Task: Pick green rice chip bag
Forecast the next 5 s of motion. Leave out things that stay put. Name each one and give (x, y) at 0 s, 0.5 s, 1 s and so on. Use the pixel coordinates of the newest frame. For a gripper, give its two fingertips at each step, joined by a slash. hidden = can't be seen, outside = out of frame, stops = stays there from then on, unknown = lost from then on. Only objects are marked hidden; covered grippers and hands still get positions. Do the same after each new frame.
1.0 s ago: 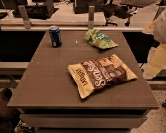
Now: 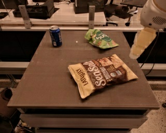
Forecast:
robot gripper with yellow fingers: (133, 57)/(138, 33) (123, 46)/(128, 26) (114, 41)/(120, 26) (108, 40)/(115, 27) (104, 40)/(112, 28) (98, 44)/(106, 31) (92, 48)/(100, 35) (90, 49)/(97, 36) (92, 47)/(96, 38) (93, 45)/(95, 39) (93, 44)/(95, 39)

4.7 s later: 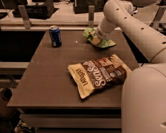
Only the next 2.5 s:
green rice chip bag: (99, 38) (99, 38) (101, 35) (104, 31) (108, 24) (110, 18)
robot gripper with yellow fingers: (93, 44)/(95, 39) (93, 43)/(95, 39) (95, 41)/(97, 36) (99, 36)/(101, 32) (103, 30)/(105, 26) (105, 25)/(107, 21)

